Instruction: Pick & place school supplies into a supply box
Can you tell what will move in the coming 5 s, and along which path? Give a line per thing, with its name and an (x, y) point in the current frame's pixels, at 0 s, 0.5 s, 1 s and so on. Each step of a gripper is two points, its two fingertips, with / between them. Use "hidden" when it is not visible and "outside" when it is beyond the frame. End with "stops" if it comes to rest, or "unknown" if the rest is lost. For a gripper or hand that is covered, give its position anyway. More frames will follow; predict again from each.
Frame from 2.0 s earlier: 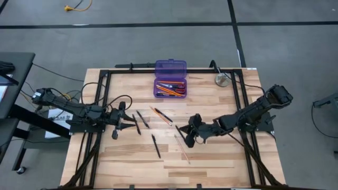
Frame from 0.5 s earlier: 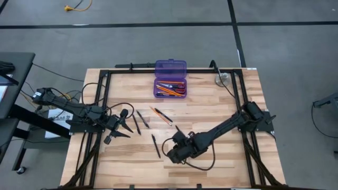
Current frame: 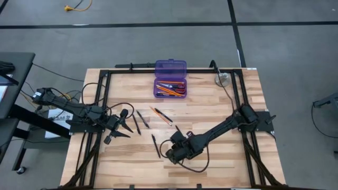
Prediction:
orange pencil: (182, 149) (182, 149) (182, 149) (182, 149) (182, 149) (181, 148) (175, 137) hidden hidden hidden hidden
robot's left gripper: (133, 133)/(131, 137) (133, 133)/(131, 137) (133, 133)/(131, 137) (133, 133)/(131, 137) (133, 133)/(131, 137) (133, 133)/(131, 137) (133, 134)/(130, 138) (133, 134)/(130, 138) (134, 132)/(132, 136) (136, 125)/(135, 130) (136, 124)/(135, 129)
robot's right gripper: (174, 145)/(177, 143) (176, 145)/(178, 142) (176, 145)/(178, 143) (177, 145)/(180, 142) (179, 143)/(179, 143) (176, 144)/(176, 144) (169, 136)/(169, 136) (167, 100)/(167, 100) (176, 97)/(176, 96) (172, 108)/(171, 105) (171, 107)/(171, 104)

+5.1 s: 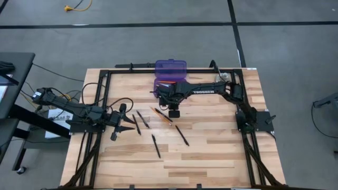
robot's right gripper: (171, 107)/(171, 104) (174, 109)/(174, 107) (175, 107)/(175, 105) (176, 109)/(176, 107) (175, 107)/(176, 107) (174, 103)/(174, 103) (170, 90)/(170, 90) (168, 88)/(168, 86) (168, 87)/(168, 84) (179, 94)/(180, 92) (174, 112)/(175, 109)

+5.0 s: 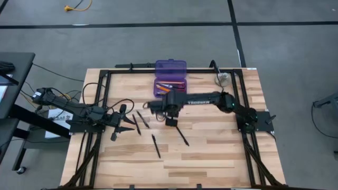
black pen: (182, 136) (182, 136) (182, 136) (182, 136) (182, 136) (182, 136) (184, 128) (186, 121) (183, 111) (179, 101) (174, 91)
robot's right gripper: (174, 112)/(175, 109) (177, 121)/(178, 119) (179, 129)/(180, 128) (176, 133)/(179, 130) (180, 134)/(185, 130) (179, 135)/(184, 131) (184, 131)/(185, 130) (187, 124)/(187, 124) (177, 98)/(177, 98) (170, 81)/(170, 81) (169, 90)/(169, 89)

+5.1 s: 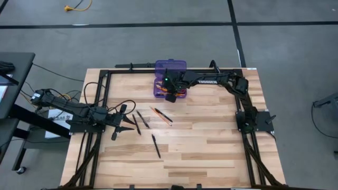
robot's left gripper: (136, 125)/(135, 129) (136, 124)/(135, 128) (135, 119)/(134, 123) (136, 121)/(135, 125) (142, 120)/(140, 124) (145, 119)/(143, 122) (145, 118)/(143, 121) (144, 115)/(142, 118) stops
robot's right gripper: (169, 91)/(169, 88) (172, 89)/(174, 84) (180, 87)/(182, 82) (174, 98)/(177, 94) (173, 115)/(175, 110) (174, 117)/(175, 112) stops

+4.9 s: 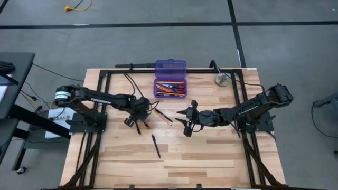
dark grey pen: (143, 119) (143, 119) (143, 119) (143, 119) (144, 118) (152, 109) (164, 93) (169, 86) stops
robot's left gripper: (144, 113)/(140, 118) (144, 114)/(141, 118) (144, 113)/(141, 118) (144, 114)/(140, 118) (142, 117)/(142, 117) (149, 108)/(149, 108) (165, 84)/(165, 85) (170, 82)/(170, 83) (170, 85)/(170, 87) (165, 92)/(164, 96) (145, 98)/(143, 103)
robot's right gripper: (175, 118)/(176, 113) (175, 119)/(177, 113) (175, 120)/(177, 115) (175, 121)/(177, 115) (175, 121)/(177, 115) (175, 122)/(177, 117) (176, 125)/(177, 120) (176, 123)/(177, 118) (176, 124)/(178, 119) (176, 124)/(177, 119) (170, 120)/(171, 114)

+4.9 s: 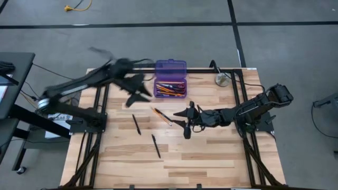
black pen: (137, 125) (137, 125) (137, 125) (137, 125) (137, 125) (137, 125) (137, 125) (137, 125) (137, 125) (137, 125) (144, 121)
robot's left gripper: (152, 96)/(151, 100) (124, 105)/(123, 110) (125, 109)/(124, 114) (134, 111)/(132, 116) (136, 117)/(133, 121) (137, 120)/(134, 123) (137, 120)/(133, 124) (138, 121)/(134, 124) (136, 122)/(134, 124) (136, 123)/(135, 123) (141, 122)/(140, 123)
robot's right gripper: (172, 121)/(173, 115) (157, 117)/(159, 112) (161, 123)/(163, 118) (173, 125)/(174, 119) (174, 125)/(175, 119) (175, 126)/(176, 121) (175, 127)/(176, 121) (176, 129)/(176, 123) (177, 133)/(177, 127) (180, 133)/(181, 127) (186, 132)/(186, 127)

